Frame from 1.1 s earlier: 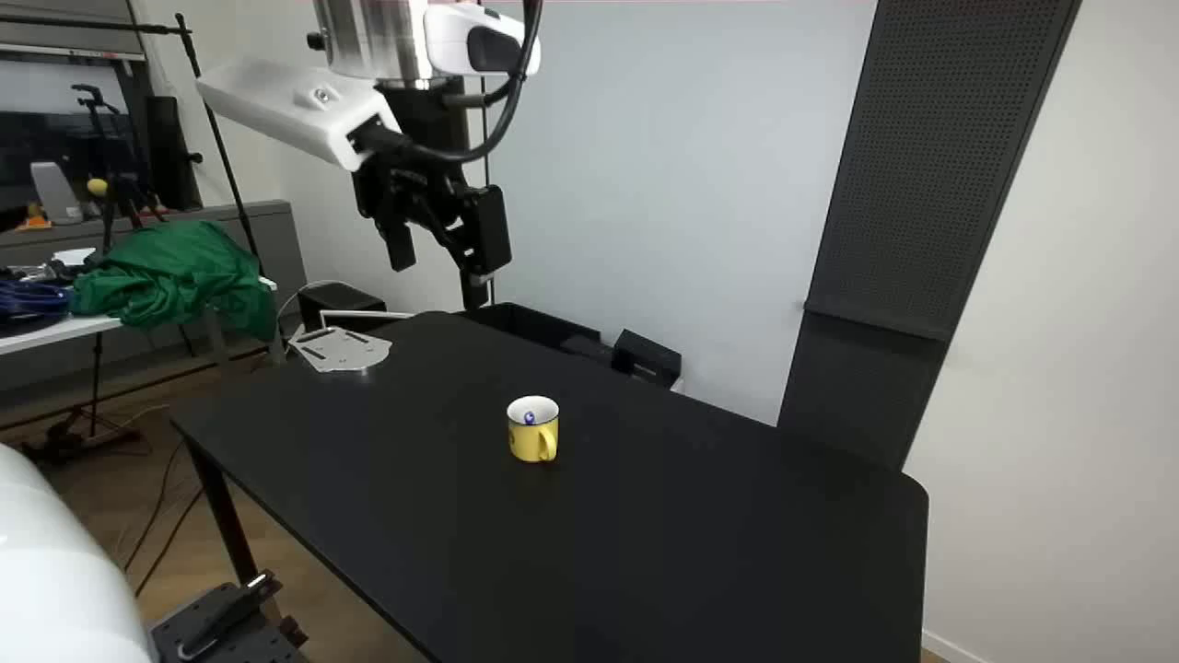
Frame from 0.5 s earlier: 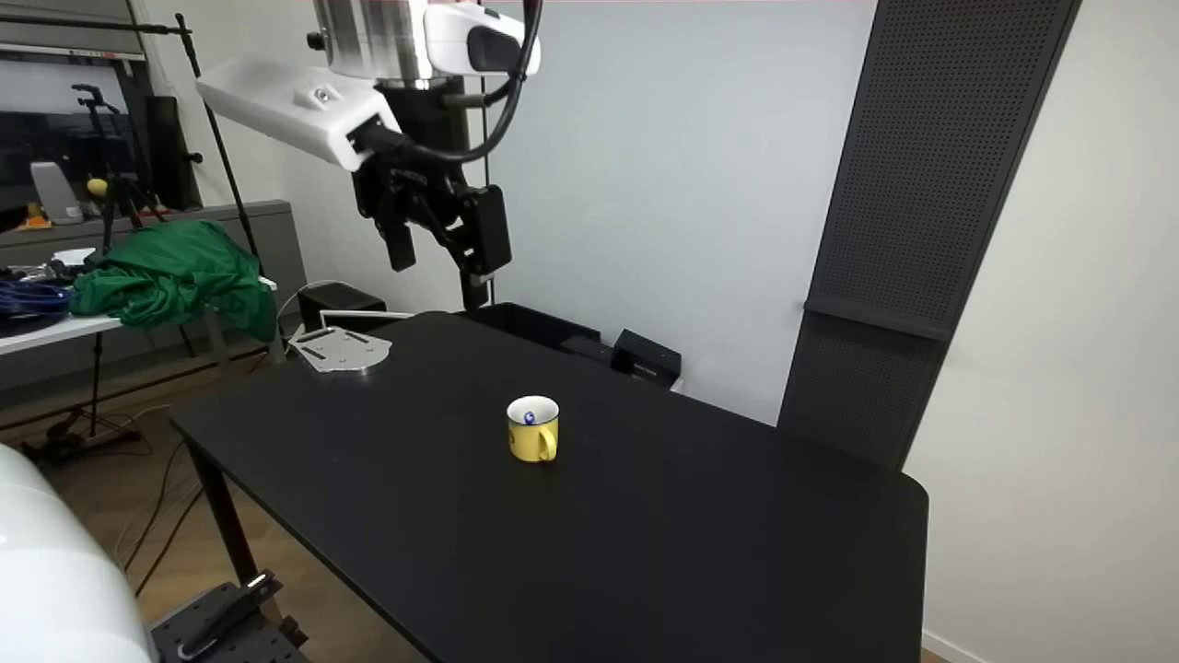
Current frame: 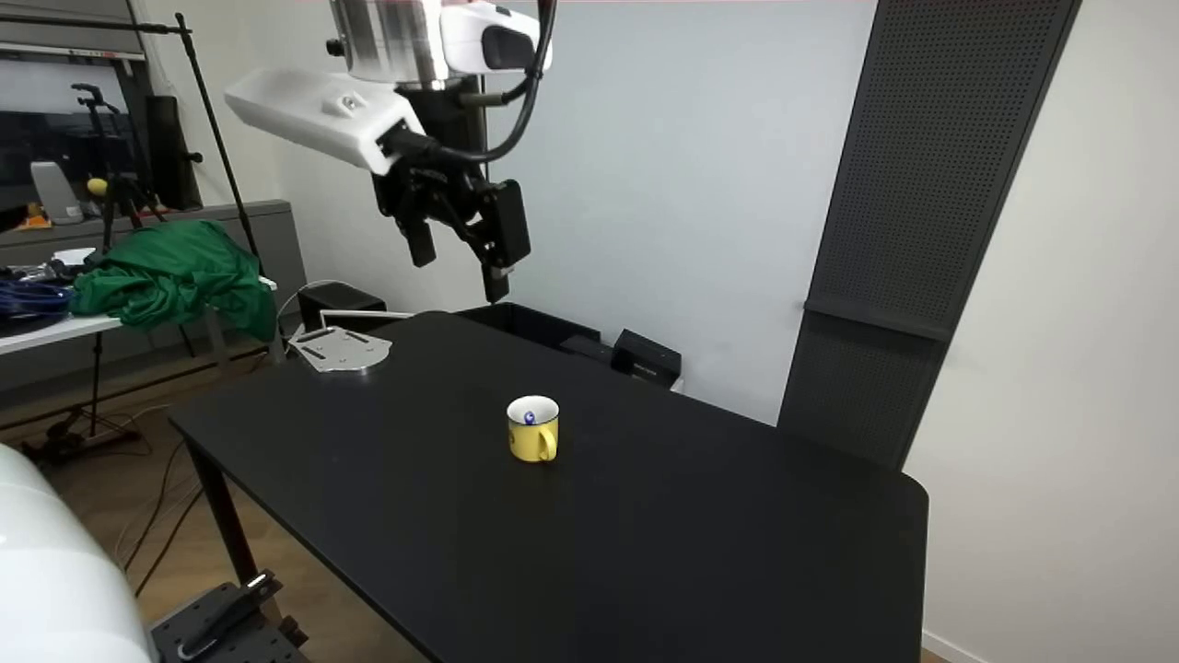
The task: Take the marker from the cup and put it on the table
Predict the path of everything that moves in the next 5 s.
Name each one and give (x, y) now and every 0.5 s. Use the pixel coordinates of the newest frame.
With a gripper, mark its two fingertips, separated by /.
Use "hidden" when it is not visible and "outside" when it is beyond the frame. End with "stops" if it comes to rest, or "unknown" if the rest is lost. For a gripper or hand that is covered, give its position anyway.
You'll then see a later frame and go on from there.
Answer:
black two-finger gripper: (424, 263)/(497, 300) (489, 312)/(558, 330) (484, 343)/(549, 350) (485, 349)/(550, 356) (499, 390)/(562, 394) (501, 398)/(557, 401) (503, 405)/(553, 408) (505, 412)/(549, 414) (514, 410)/(545, 412) (522, 408)/(541, 409) (532, 395)/(542, 395)

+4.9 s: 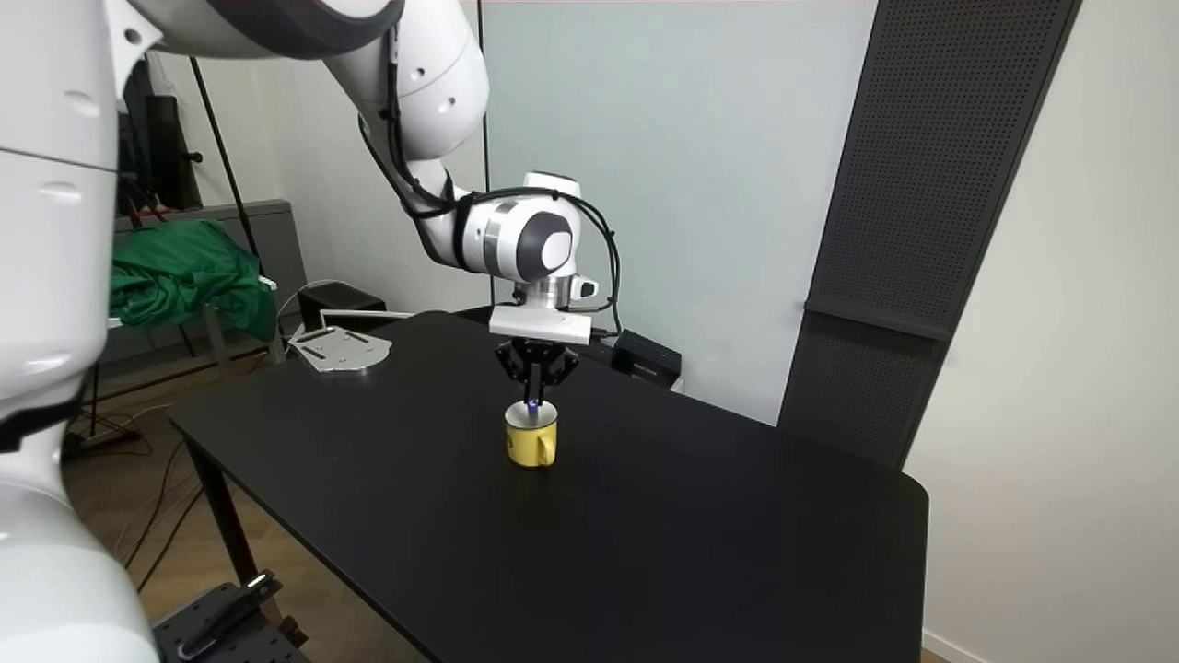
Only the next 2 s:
blue marker: (532, 413) (546, 364) (573, 363) (585, 396) (586, 427)
black two-finger gripper: (529, 407)/(538, 407) (541, 360)/(552, 360) (567, 359)/(578, 360) (579, 393)/(591, 396) (580, 424)/(593, 427)

